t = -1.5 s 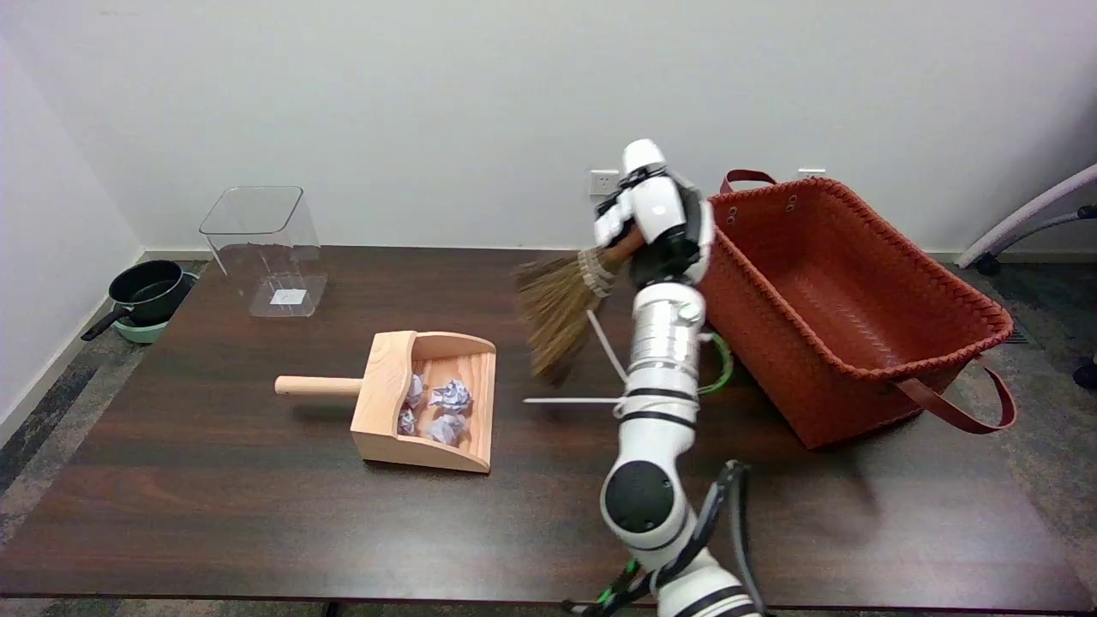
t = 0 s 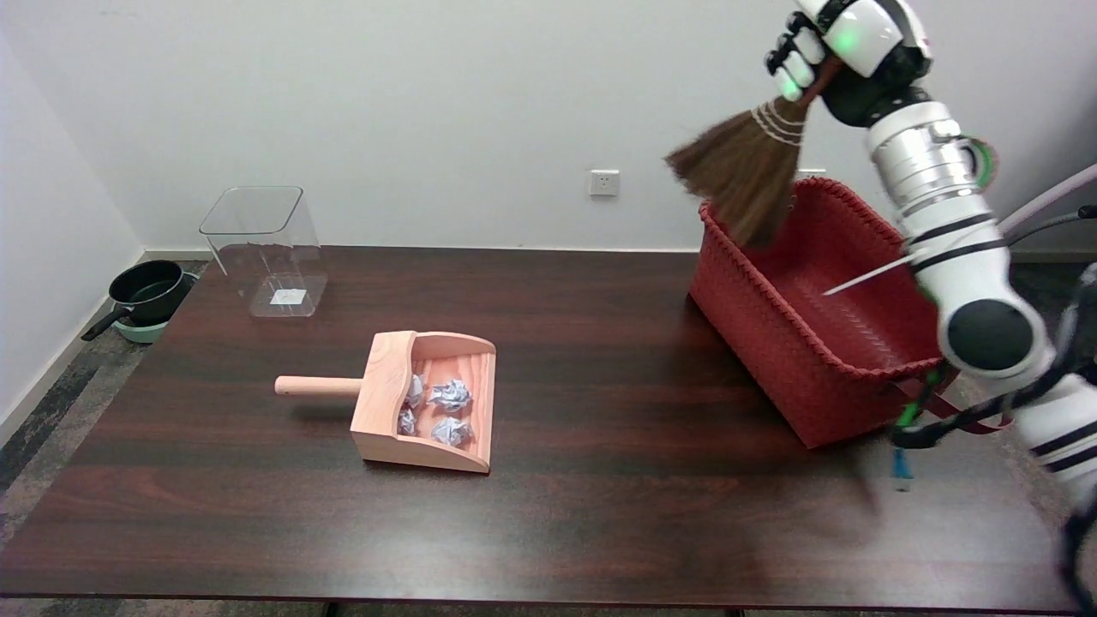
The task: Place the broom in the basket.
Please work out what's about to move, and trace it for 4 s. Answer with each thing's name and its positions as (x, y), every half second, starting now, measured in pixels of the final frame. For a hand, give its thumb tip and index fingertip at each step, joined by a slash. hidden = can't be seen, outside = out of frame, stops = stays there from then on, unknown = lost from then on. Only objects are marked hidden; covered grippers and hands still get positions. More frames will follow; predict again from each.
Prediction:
straw broom: (766, 146) (795, 182) (825, 218) (813, 248) (800, 274) (790, 287) (780, 296) stops
white robot hand: (806, 0)/(800, 34) (825, 31)/(825, 71) (843, 62)/(850, 108) (816, 110)/(824, 152) (774, 149)/(791, 191) (749, 168)/(761, 205) (731, 182)/(734, 213) (722, 197)/(718, 177) (766, 166)/(778, 137)

